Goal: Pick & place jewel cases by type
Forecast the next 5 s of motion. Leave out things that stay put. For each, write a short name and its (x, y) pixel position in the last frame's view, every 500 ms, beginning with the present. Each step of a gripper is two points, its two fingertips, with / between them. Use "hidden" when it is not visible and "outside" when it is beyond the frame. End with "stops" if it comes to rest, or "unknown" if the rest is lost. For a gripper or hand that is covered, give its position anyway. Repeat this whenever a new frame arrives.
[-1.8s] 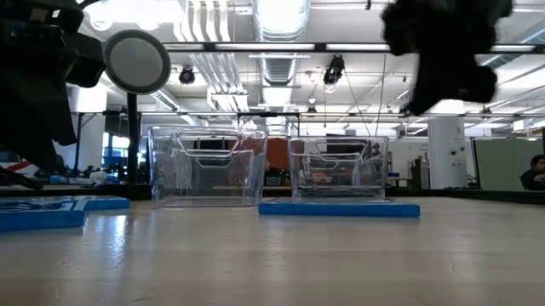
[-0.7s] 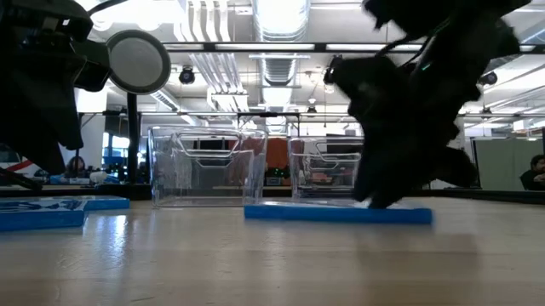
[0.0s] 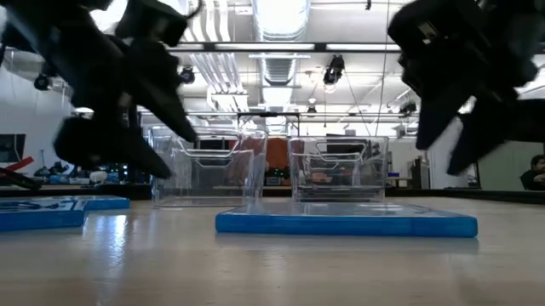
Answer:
blue translucent disc case: (344, 219) (337, 219) (300, 186) (286, 165) (332, 144) (289, 87) (252, 107) (229, 137) (225, 127) (223, 131) (223, 146)
clear plastic bin: (209, 166) (209, 166) (209, 166) (209, 166) (209, 166) (209, 166) (209, 166) (209, 165) (209, 163) (207, 160) (202, 156)
robot's left gripper: (168, 159)/(191, 123) (201, 220)/(227, 192) (170, 244)/(180, 232) (186, 237)/(199, 222) (151, 193)/(159, 171) (124, 66)/(140, 29) (81, 108)/(102, 99) (74, 139)/(94, 129) (80, 141)/(100, 128) (87, 143)/(107, 128) (87, 143)/(108, 127)
robot's right gripper: (423, 151)/(451, 174) (397, 208)/(451, 243) (335, 101)/(367, 147) (316, 119)/(348, 159) (362, 130)/(364, 132) (316, 44)/(317, 46) (246, 107)/(247, 109) (253, 115)/(254, 117) (257, 114)/(257, 116) (273, 113)/(273, 117) (264, 127)/(266, 134)

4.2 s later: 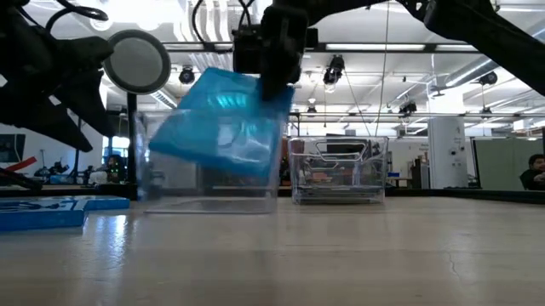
blue translucent disc case: (223, 122) (223, 137) (223, 151) (199, 204) (201, 208) (201, 208) (211, 205) (221, 199) stops
blue translucent disc case: (21, 214) (21, 214) (21, 214) (21, 214) (21, 214) (21, 214) (43, 213) (66, 212) (66, 212) (87, 220) (98, 225)
clear plastic bin: (209, 162) (205, 158) (200, 155) (198, 154) (198, 154) (198, 154) (208, 156) (219, 166) stops
robot's left gripper: (85, 142)/(105, 127) (87, 143)/(108, 127) (87, 143)/(108, 127) (88, 142)/(109, 127) (44, 154)/(59, 135) (39, 176)/(37, 148) (104, 193)/(111, 165) (137, 173)/(148, 151) (49, 187)/(51, 181) (144, 171)/(159, 148) (67, 184)/(76, 183)
robot's right gripper: (265, 96)/(265, 99) (275, 121)/(275, 126) (262, 97)/(264, 112) (253, 118)/(252, 128) (262, 98)/(267, 108) (358, 93)/(357, 111) (304, 149)/(318, 162) (292, 137)/(310, 145) (279, 121)/(303, 133) (306, 149)/(335, 169) (279, 146)/(313, 182)

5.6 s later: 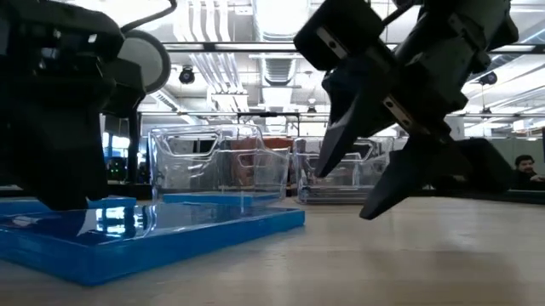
blue translucent disc case: (136, 233) (203, 241) (229, 244) (290, 224) (298, 157) (308, 144) (274, 162) (239, 180) (219, 190) stops
blue translucent disc case: (62, 204) (62, 204) (62, 204) (62, 204) (62, 204) (62, 204) (62, 204) (62, 204) (68, 206) (83, 213) (205, 222)
robot's left gripper: (75, 205)/(95, 177) (147, 145)/(165, 112) (109, 238)/(123, 209) (183, 242)/(204, 207) (192, 239)/(210, 212) (143, 131)/(152, 109) (78, 75)/(92, 61) (55, 126)/(69, 121) (60, 172)/(82, 171) (78, 220)/(106, 214) (218, 202)/(251, 172)
robot's right gripper: (321, 178)/(361, 214) (326, 186)/(367, 221) (330, 201)/(368, 228) (311, 186)/(346, 218) (291, 128)/(320, 168) (307, 87)/(308, 88) (251, 102)/(252, 104) (248, 118)/(267, 131) (276, 66)/(297, 82) (322, 73)/(341, 88) (321, 93)/(352, 121)

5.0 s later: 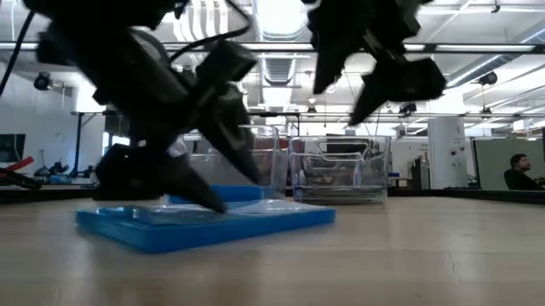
blue translucent disc case: (205, 222) (209, 225) (189, 225) (177, 227) (180, 231) (181, 205) (173, 192) (155, 212) (128, 213) (134, 221) (136, 224)
robot's left gripper: (218, 202)/(251, 172) (148, 179)/(167, 174) (143, 217)/(166, 202) (116, 225)/(135, 207) (111, 218)/(127, 196) (71, 226)/(73, 199) (66, 249)/(68, 222) (87, 207)/(99, 187) (120, 167)/(141, 154) (124, 201)/(144, 185) (36, 189)/(51, 178)
robot's right gripper: (321, 93)/(352, 121) (328, 155)/(372, 194) (295, 216)/(341, 249) (242, 127)/(278, 163) (314, 199)/(357, 225) (252, 197)/(296, 231) (192, 60)/(221, 106) (250, 152)/(280, 174) (231, 155)/(260, 176) (236, 157)/(264, 182) (253, 176)/(288, 205)

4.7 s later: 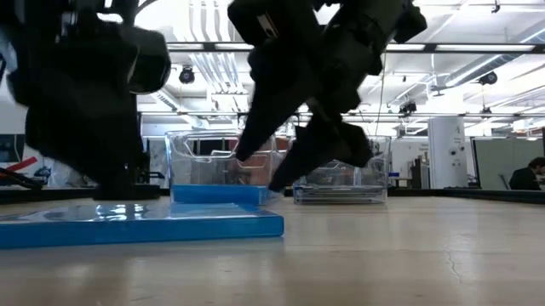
blue translucent disc case: (223, 199) (223, 199) (223, 199) (223, 199) (223, 199) (223, 199) (228, 199) (233, 200) (222, 200) (210, 200) (204, 200)
blue translucent disc case: (223, 190) (223, 190) (223, 190) (223, 190) (223, 190) (223, 190) (228, 190) (233, 190) (222, 190) (210, 190) (204, 190)
blue translucent disc case: (136, 224) (136, 224) (106, 221) (105, 169) (147, 159) (213, 83) (244, 75) (248, 131) (239, 141) (228, 149) (218, 156)
clear plastic bin: (227, 167) (227, 167) (227, 167) (227, 167) (227, 167) (227, 167) (231, 167) (235, 167) (225, 167) (213, 167) (205, 167)
robot's left gripper: (125, 177)/(139, 144) outside outside outside (39, 229)/(55, 210) (23, 157)/(18, 129) (57, 147)/(76, 115) (109, 143)/(134, 116) (111, 146)/(134, 122) stops
robot's right gripper: (242, 158)/(271, 187) (249, 198)/(288, 226) (206, 169)/(243, 210) (169, 82)/(198, 126) (182, 113)/(199, 135) (270, 58)/(270, 59) (286, 79)/(286, 79) (286, 125)/(286, 126) (267, 130)/(269, 137) (262, 127)/(268, 128) (246, 117)/(251, 107)

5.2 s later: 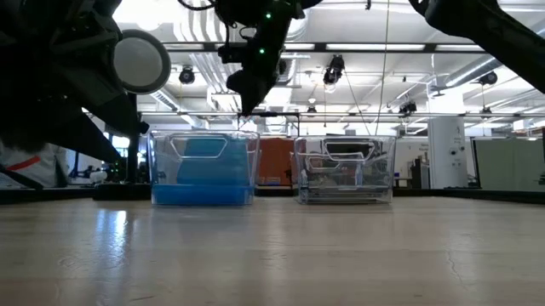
blue translucent disc case: (203, 200) (203, 200) (203, 200) (203, 200) (203, 200) (216, 200) (239, 200) (258, 200) stops
blue translucent disc case: (203, 190) (203, 190) (203, 190) (203, 190) (203, 190) (216, 190) (239, 190) (258, 190) stops
blue translucent disc case: (215, 160) (208, 182) (208, 182) (208, 182) (208, 182) (219, 182) (241, 182) (261, 183) stops
clear plastic bin: (204, 167) (204, 167) (204, 167) (204, 167) (204, 167) (218, 167) (241, 168) (261, 168) stops
clear plastic bin holding clear jewel cases: (344, 170) (344, 170) (344, 170) (344, 170) (344, 170) (344, 170) (351, 170) (359, 170) stops
robot's left gripper: (114, 144)/(137, 119) (114, 155)/(138, 132) (197, 95)/(214, 71) (172, 105)/(184, 93) (129, 149)/(150, 138) (133, 177)/(155, 163) (182, 180)/(202, 170) (204, 108)/(222, 95) (201, 2)/outside (178, 19)/outside (156, 82)/(154, 49)
robot's right gripper: (246, 114)/(255, 104) (250, 120)/(261, 118) (260, 10)/(266, 25) (365, 26)/(374, 45) (342, 43)/(355, 64) (340, 48)/(354, 69) (340, 46)/(355, 69) (343, 11)/(352, 37) outside/(376, 3) outside/(420, 17) (445, 7)/(427, 42)

